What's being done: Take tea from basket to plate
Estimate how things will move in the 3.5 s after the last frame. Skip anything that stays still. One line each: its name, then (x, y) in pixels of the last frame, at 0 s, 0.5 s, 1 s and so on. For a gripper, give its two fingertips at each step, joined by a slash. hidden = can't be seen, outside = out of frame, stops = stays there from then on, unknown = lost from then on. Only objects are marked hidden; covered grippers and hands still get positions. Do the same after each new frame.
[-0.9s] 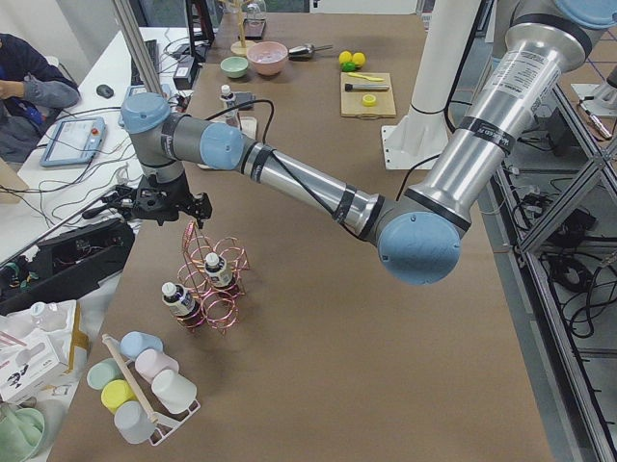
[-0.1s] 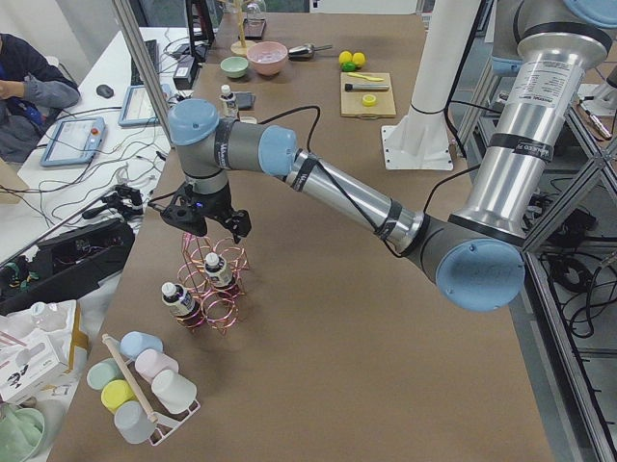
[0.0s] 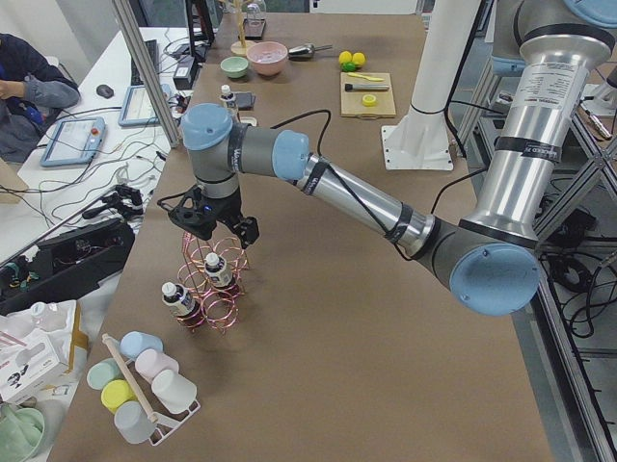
robot's left gripper: (247, 251)/(219, 232) (258, 282)/(245, 253) (263, 322)/(262, 288) (267, 342)/(265, 307) stops

